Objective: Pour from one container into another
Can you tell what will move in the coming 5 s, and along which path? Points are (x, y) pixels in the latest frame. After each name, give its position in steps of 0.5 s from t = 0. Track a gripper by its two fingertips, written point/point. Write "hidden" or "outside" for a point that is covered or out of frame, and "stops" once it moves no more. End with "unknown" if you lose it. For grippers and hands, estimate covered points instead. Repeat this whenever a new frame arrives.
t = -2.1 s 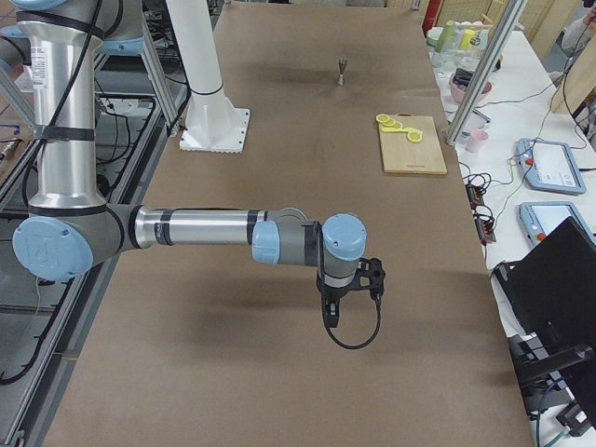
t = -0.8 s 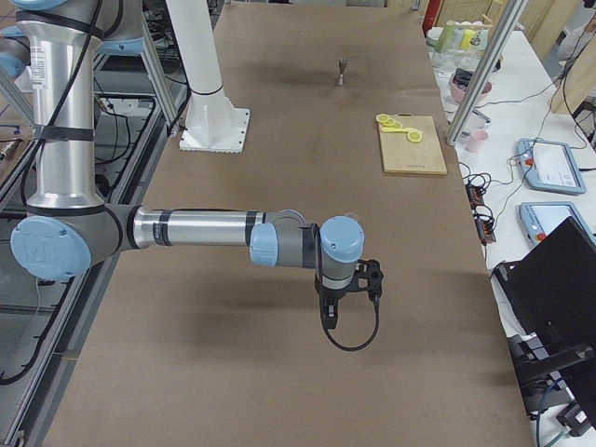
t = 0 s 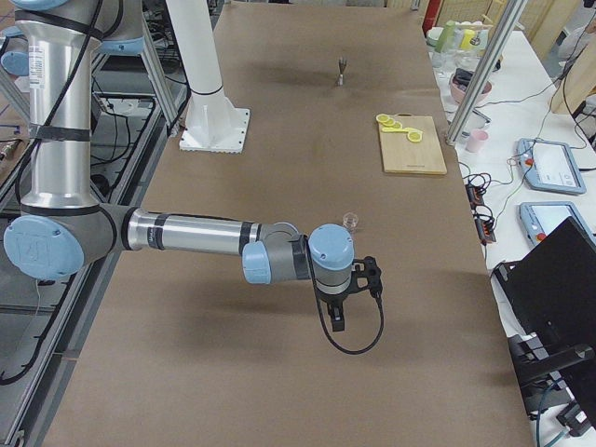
robot's left gripper: outside outside outside/(327, 3) (318, 8)/(323, 15) (312, 25)/(319, 32) (310, 30)/(317, 37) (312, 33)/(318, 40) (316, 38)/(322, 46) (319, 46)/(325, 54) (319, 55)/(324, 64) (325, 58)/(329, 68)
robot's right gripper: (332, 290)/(337, 323) (330, 282)/(338, 315) (330, 267)/(342, 298) (327, 256)/(341, 284) (316, 250)/(330, 277) (315, 243)/(328, 268) (322, 236)/(338, 258) (328, 234)/(347, 253) (328, 232)/(348, 248) (336, 228)/(357, 242) (337, 227)/(358, 242)

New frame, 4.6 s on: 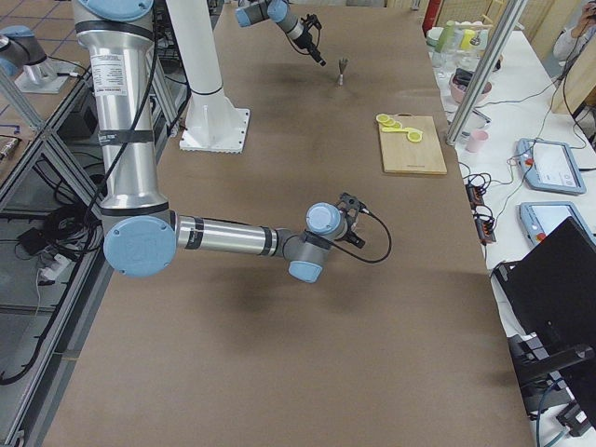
robot's left gripper: (320, 56)/(325, 65) (326, 60)/(331, 70) (329, 66)/(335, 75) (333, 65)/(339, 75) (336, 68)/(341, 78) (338, 66)/(343, 77) (339, 66)/(344, 77) (341, 65)/(347, 75) (342, 68)/(348, 77) stops
robot's right gripper: (336, 227)/(358, 242) (337, 227)/(359, 242) (337, 227)/(358, 241) (336, 227)/(357, 241) (331, 228)/(353, 242) (329, 230)/(350, 245) (329, 229)/(350, 243) (331, 223)/(354, 236) (342, 217)/(364, 229) (342, 215)/(365, 226) (338, 216)/(360, 227)

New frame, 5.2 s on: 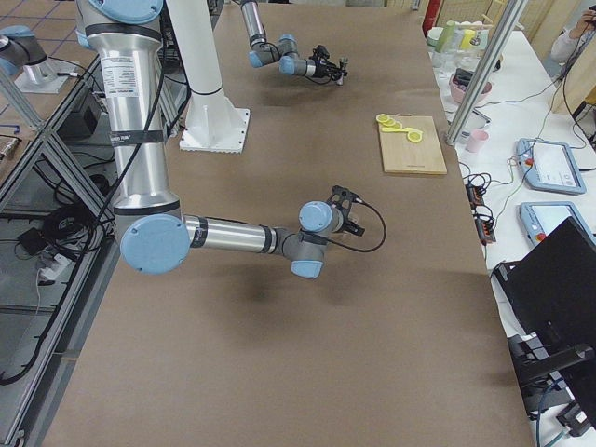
steel jigger: (342, 72) (351, 63) (358, 60) (359, 65) (358, 71) (355, 79) (350, 84) (345, 86) (340, 87) (336, 89) (331, 90)
robot's left gripper: (346, 72)/(348, 75) (356, 62)/(358, 64) (361, 61)/(362, 64) (366, 66)/(366, 69) (365, 71)/(365, 74) (360, 84)/(359, 86) (357, 91)/(355, 94) (354, 96)/(351, 98) (349, 97)/(346, 99) (343, 95)/(339, 96) (337, 98)/(333, 99)
robot's right gripper: (337, 218)/(359, 229) (336, 220)/(357, 231) (336, 218)/(358, 229) (338, 217)/(360, 228) (341, 217)/(362, 227) (342, 218)/(361, 227) (345, 219)/(359, 225) (347, 219)/(359, 224) (355, 205)/(368, 210) (355, 183)/(368, 187) (358, 178)/(371, 183)

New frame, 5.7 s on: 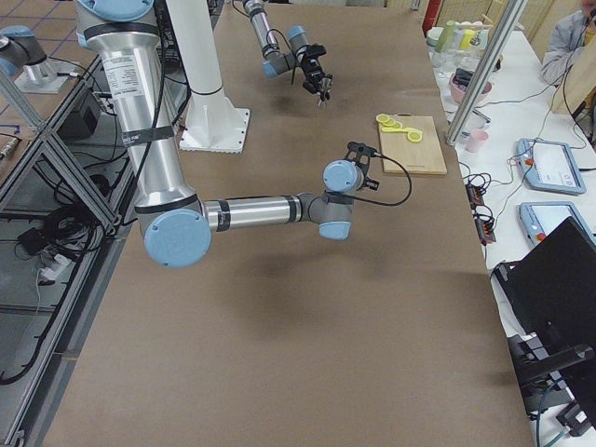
robot's left gripper: (329, 99)/(325, 100) (328, 100)/(324, 101) (332, 103)/(328, 104) (333, 107)/(329, 108) (331, 106)/(327, 107) (330, 107)/(326, 108) stops
robot's right gripper: (356, 178)/(369, 182) (357, 177)/(370, 182) (354, 173)/(368, 178) (349, 162)/(363, 166) (346, 149)/(360, 151) (337, 136)/(352, 136) (327, 126)/(340, 123) (327, 119)/(340, 117) (335, 119)/(348, 117) (336, 116)/(349, 115) (335, 111)/(347, 110)

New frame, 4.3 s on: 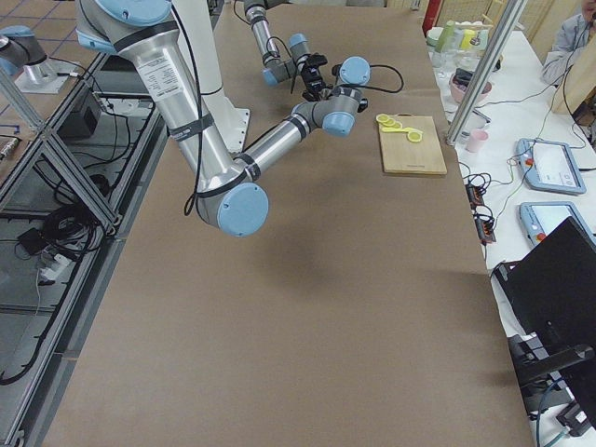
small clear glass cup: hidden hidden hidden (341, 104) (335, 104) (329, 104) stops
robot's right gripper: (337, 116)/(350, 115) (335, 113)/(347, 112) (334, 109)/(347, 108) (334, 104)/(347, 104) (331, 101)/(343, 100) (322, 103)/(334, 101) stops

